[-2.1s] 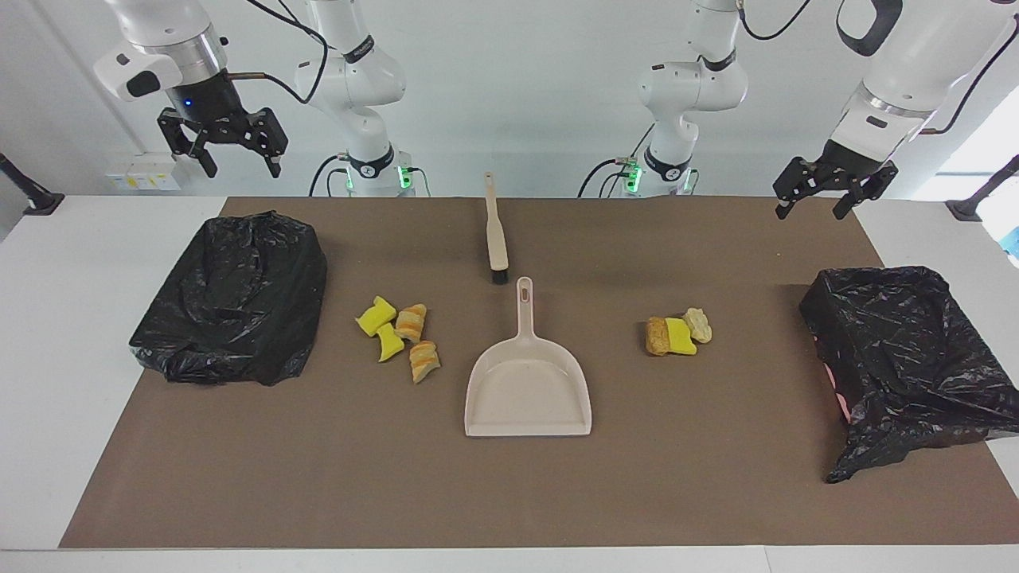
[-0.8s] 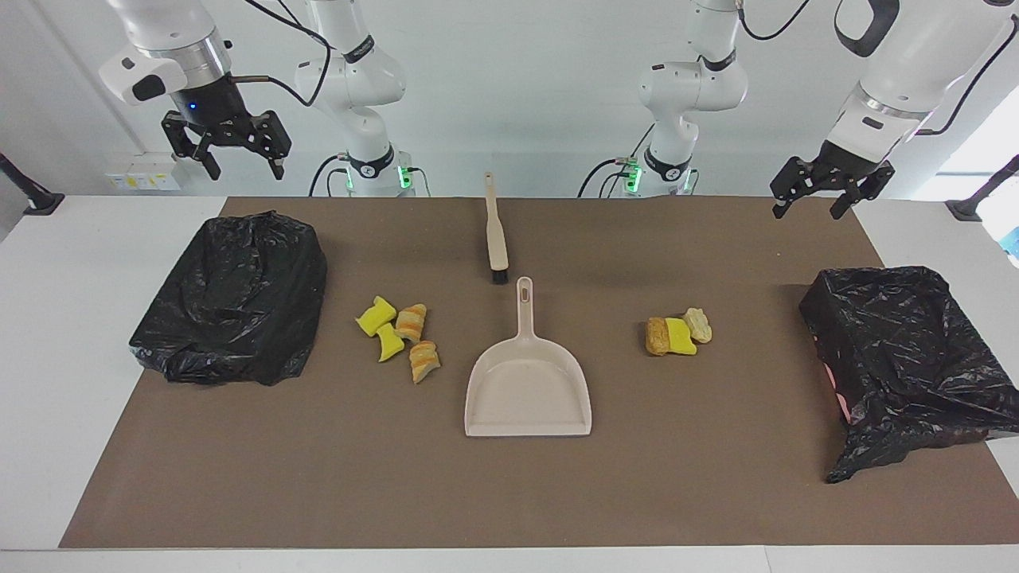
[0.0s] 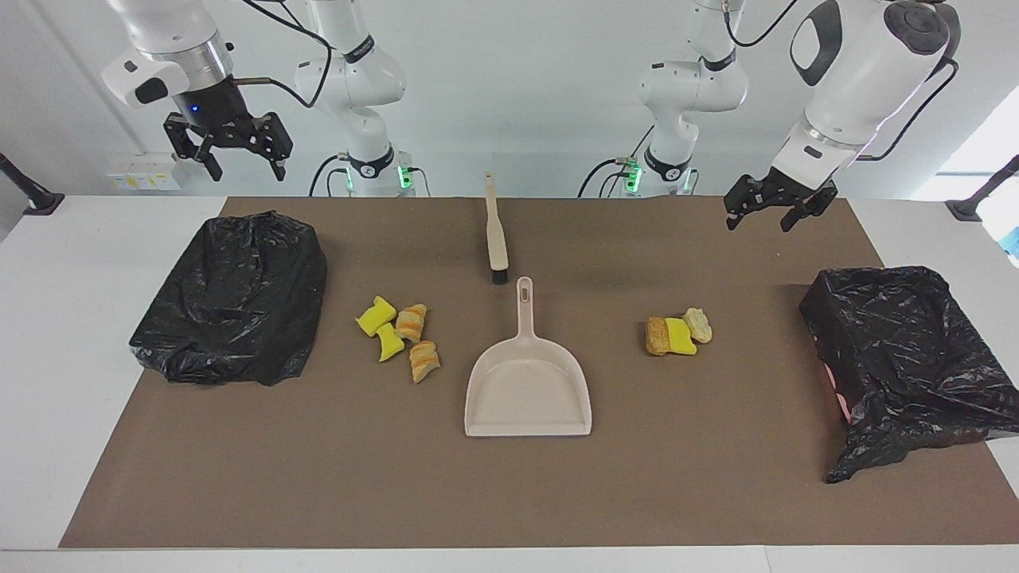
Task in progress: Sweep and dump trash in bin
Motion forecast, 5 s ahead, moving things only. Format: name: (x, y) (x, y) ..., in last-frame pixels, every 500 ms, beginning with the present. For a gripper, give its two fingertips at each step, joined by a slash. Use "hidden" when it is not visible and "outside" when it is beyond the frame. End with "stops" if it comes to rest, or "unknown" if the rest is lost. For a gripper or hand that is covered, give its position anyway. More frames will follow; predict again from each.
robot's left gripper: (733, 226)/(783, 227) (697, 234)/(746, 237) (597, 241)/(641, 242) (527, 225)/(568, 227) (494, 200)/(532, 201) (481, 201)/(518, 203) (477, 213)/(513, 215) (474, 207)/(507, 209) (478, 208)/(503, 210) (495, 205)/(505, 205) (518, 189)/(529, 188)
robot's right gripper: (221, 177)/(279, 177) (221, 177)/(280, 177) (222, 178)/(280, 178) (222, 178)/(280, 178) (222, 178)/(280, 178) (223, 178)/(281, 178) (223, 178)/(281, 178) (223, 178)/(281, 178) (223, 178)/(281, 178) (223, 178)/(281, 178) (250, 182)/(309, 179)

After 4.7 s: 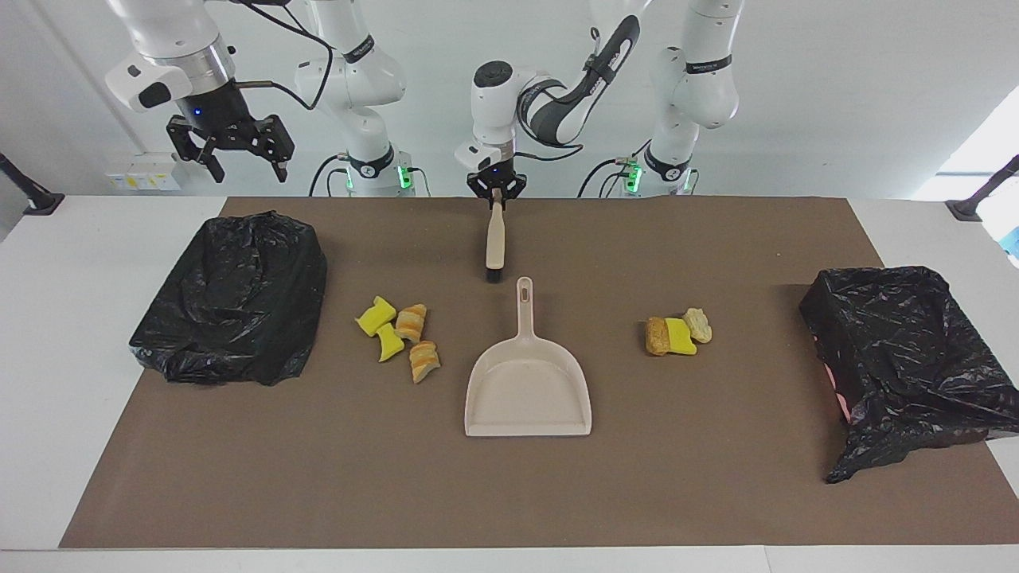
beige hand brush: (495, 237) (522, 222) (614, 266) (658, 294) (721, 319) (755, 333) (752, 334) (752, 334) (752, 334) (742, 334) (735, 334)
beige dustpan: (527, 380) (527, 380) (527, 380) (527, 380) (527, 380) (524, 380) (529, 382) (520, 351) (513, 336) (549, 319) (558, 315)
robot's left gripper: (503, 196)/(514, 196) (535, 191)/(546, 190) (603, 228)/(615, 227) (666, 267)/(678, 267) (736, 285)/(747, 284) (729, 297)/(740, 296) (727, 297)/(738, 295) (726, 296)/(737, 295) (726, 296)/(737, 295) (719, 296)/(731, 295) (708, 296)/(719, 296)
robot's right gripper: (230, 179)/(288, 178) (276, 201)/(333, 194) (373, 255)/(426, 252) (469, 300)/(515, 302) (505, 314)/(548, 315) (512, 317)/(536, 318) (508, 322)/(522, 319) (455, 306)/(467, 296) (467, 296)/(473, 283) (487, 298)/(492, 286) (503, 294)/(507, 282)

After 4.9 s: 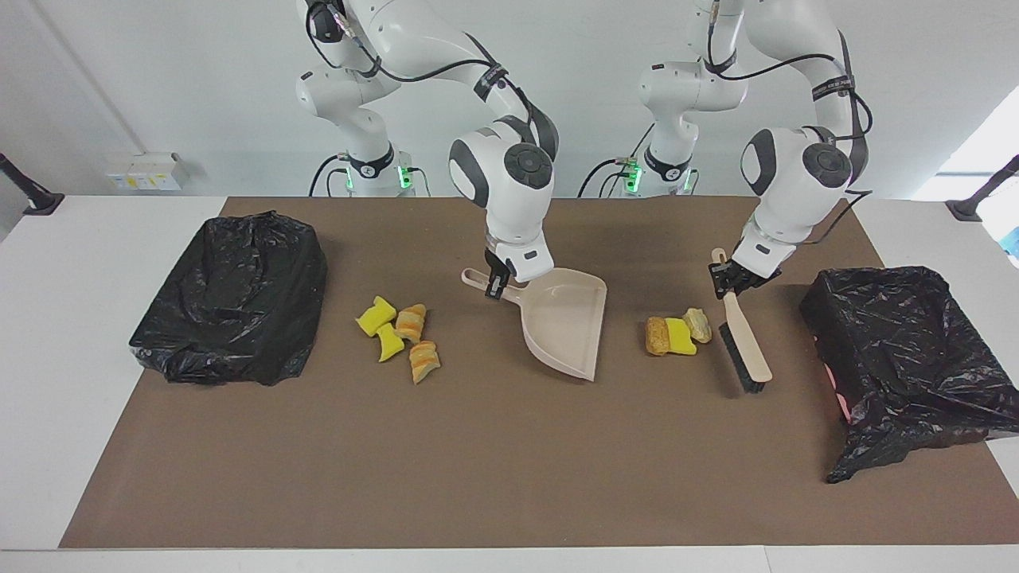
beige hand brush: (740, 334) (694, 331) (638, 321) (607, 317) (624, 325) (653, 329) (678, 331) (680, 331) (677, 330) (653, 323) (594, 287)
beige dustpan: (557, 315) (565, 312) (568, 310) (568, 310) (568, 310) (551, 310) (512, 306) (442, 294) (305, 275) (197, 252) (180, 256)
brown bread piece: (658, 336) (637, 335) (596, 337) (562, 338) (557, 336) (536, 335) (488, 330) (412, 317) (271, 299) (163, 276) (183, 286)
yellow sponge piece: (680, 336) (658, 331) (608, 322) (574, 316) (581, 318) (565, 318) (525, 314) (454, 301) (319, 279) (210, 257) (209, 263)
pale bread piece: (697, 325) (674, 319) (633, 305) (592, 292) (573, 288) (557, 287) (521, 280) (456, 265) (327, 243) (221, 223) (214, 232)
robot's left gripper: (711, 296)/(723, 296) (676, 296)/(688, 296) (613, 280)/(624, 282) (580, 272)/(591, 274) (624, 287)/(636, 288) (650, 291)/(661, 291) (655, 292)/(666, 291) (655, 292)/(666, 291) (655, 292)/(666, 291) (639, 286)/(650, 286) (571, 247)/(582, 247)
robot's right gripper: (500, 296)/(505, 283) (508, 293)/(512, 281) (508, 293)/(512, 281) (508, 293)/(512, 281) (508, 293)/(512, 281) (504, 294)/(509, 283) (433, 272)/(442, 260) (350, 251)/(362, 239) (227, 238)/(241, 225) (109, 209)/(125, 197) (85, 213)/(98, 201)

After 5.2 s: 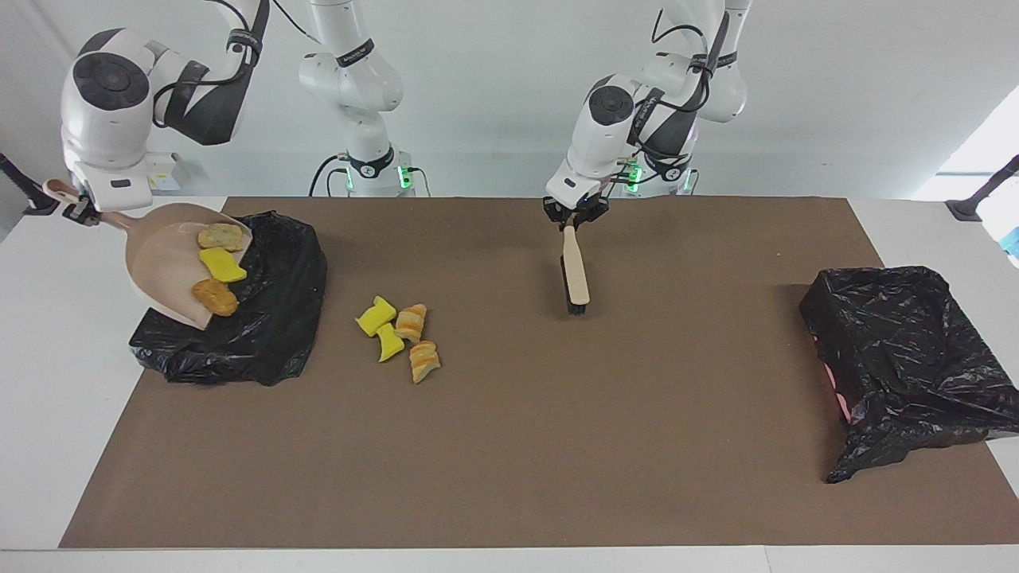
beige dustpan: (180, 258) (183, 252) (182, 234) (199, 225) (277, 249) (380, 292) (462, 339) (561, 398) stops
brown bread piece: (215, 296) (248, 318) stops
pale bread piece: (223, 237) (268, 245) (273, 242) (275, 240) hidden (275, 240) stops
robot's left gripper: (562, 230)/(572, 230) (555, 225)/(565, 225) (551, 226)/(571, 226) (555, 237)/(593, 234) (606, 256)/(646, 253) (664, 283)/(707, 282) (701, 293)/(748, 293) (704, 289)/(752, 289) (704, 286)/(753, 286) (701, 286)/(750, 286) (667, 308)/(713, 310)
robot's right gripper: (90, 219)/(101, 206) (95, 223)/(101, 208) (74, 195)/(81, 180) (138, 172)/(151, 160) (260, 195)/(277, 189) (392, 233)/(410, 232) (508, 306)/(525, 306) (545, 335)/(560, 334) (536, 337)/(570, 334) (528, 291)/(576, 286) (534, 225)/(577, 217)

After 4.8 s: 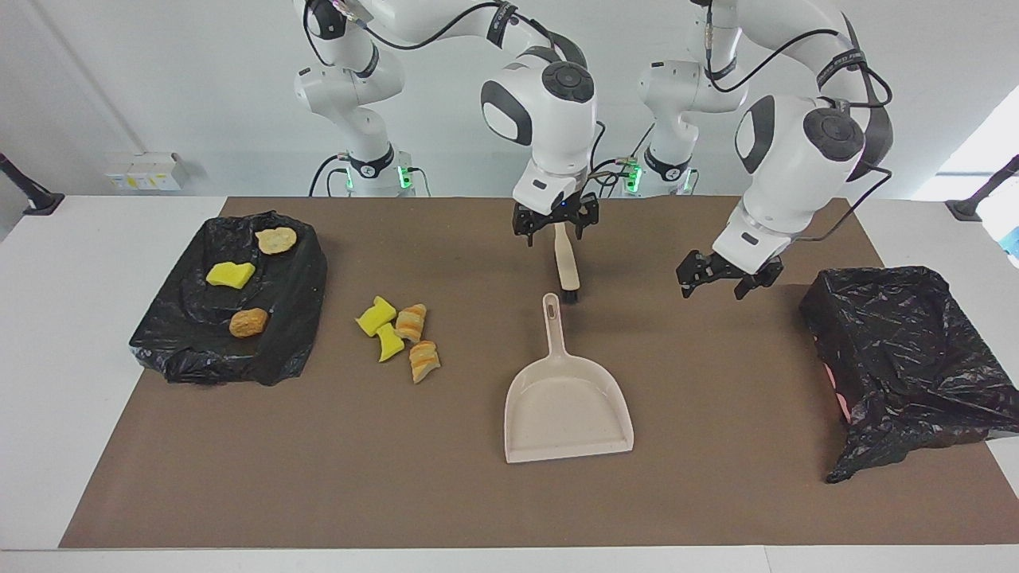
beige hand brush: (565, 256) (565, 256) (565, 256) (565, 255) (549, 252) (469, 245) (410, 260) (358, 290) (336, 308) (375, 305) (416, 296)
beige dustpan: (565, 403) (565, 403) (565, 403) (565, 403) (565, 403) (567, 403) (578, 408) (597, 412) (600, 409) (548, 359) (527, 328)
yellow-green sponge piece: (376, 315) (376, 315) (376, 315) (376, 315) (376, 315) (376, 315) (376, 315) (376, 315) (376, 315) (401, 307) (442, 295)
small yellow-green sponge piece: (390, 342) (390, 342) (390, 342) (390, 342) (390, 342) (390, 342) (390, 342) (390, 342) (390, 342) (403, 336) (436, 327)
striped croissant piece: (411, 322) (411, 322) (411, 322) (411, 322) (411, 322) (411, 322) (411, 322) (411, 322) (411, 322) (424, 320) (454, 320)
robot's left gripper: (686, 294)/(735, 295) (634, 322)/(680, 324) (577, 327)/(622, 325) (556, 326)/(601, 324) (536, 329)/(579, 329) (547, 331)/(565, 331) (570, 341)/(585, 341) (614, 345)/(629, 347) (618, 326)/(632, 334) (592, 300)/(599, 311) (586, 287)/(592, 298)
robot's right gripper: (531, 245)/(576, 239) (535, 217)/(574, 210) (538, 227)/(574, 220) (551, 228)/(563, 225) (533, 226)/(544, 224) (465, 201)/(476, 201) (389, 223)/(402, 223) (325, 258)/(338, 259) (336, 270)/(348, 270) (377, 267)/(389, 267) (429, 254)/(439, 253)

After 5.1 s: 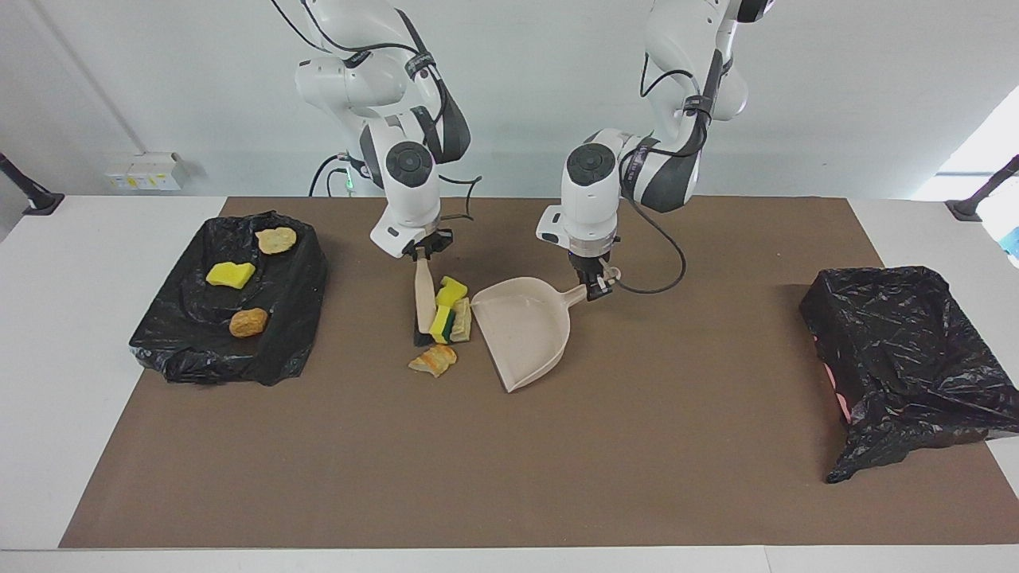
beige hand brush: (423, 294) (489, 279) (422, 309) (388, 327) (454, 307) (495, 289) (491, 277) (466, 264) (450, 277) (489, 312) (527, 304)
beige dustpan: (525, 325) (522, 323) (552, 331) (575, 332) (561, 321) (545, 316) (554, 319) (587, 328) (595, 333) (586, 341) (574, 340)
yellow-green sponge piece: (451, 293) (506, 300) (531, 310) (552, 311) (538, 301) (528, 298) (535, 298) (563, 304) (574, 312) (562, 319) (560, 315)
small yellow-green sponge piece: (443, 325) (532, 341) (563, 347) (587, 346) (573, 335) (571, 327) (582, 331) (617, 342) (625, 346) (616, 350) (603, 349)
striped croissant piece: (460, 320) (507, 324) (538, 331) (563, 333) (550, 322) (548, 318) (557, 322) (588, 331) (598, 337) (589, 342) (577, 338)
striped croissant piece: (433, 360) (433, 360) (433, 360) (434, 360) (495, 337) (526, 326) (521, 332) (512, 380) (519, 385) (519, 385) (516, 377)
robot's left gripper: (586, 287)/(592, 298) (582, 292)/(588, 303) (602, 301)/(609, 312) (649, 289)/(657, 301) (627, 283)/(634, 294) (607, 287)/(612, 298) (635, 299)/(641, 311) (657, 302)/(663, 315) (656, 307)/(663, 319) (645, 306)/(652, 317) (635, 305)/(642, 316)
robot's right gripper: (441, 250)/(451, 249) (486, 238)/(498, 236) (415, 261)/(427, 259) (371, 294)/(382, 291) (431, 276)/(441, 273) (488, 250)/(498, 247) (469, 226)/(481, 223) (445, 223)/(457, 221) (418, 267)/(429, 264) (469, 288)/(479, 284) (508, 271)/(519, 268)

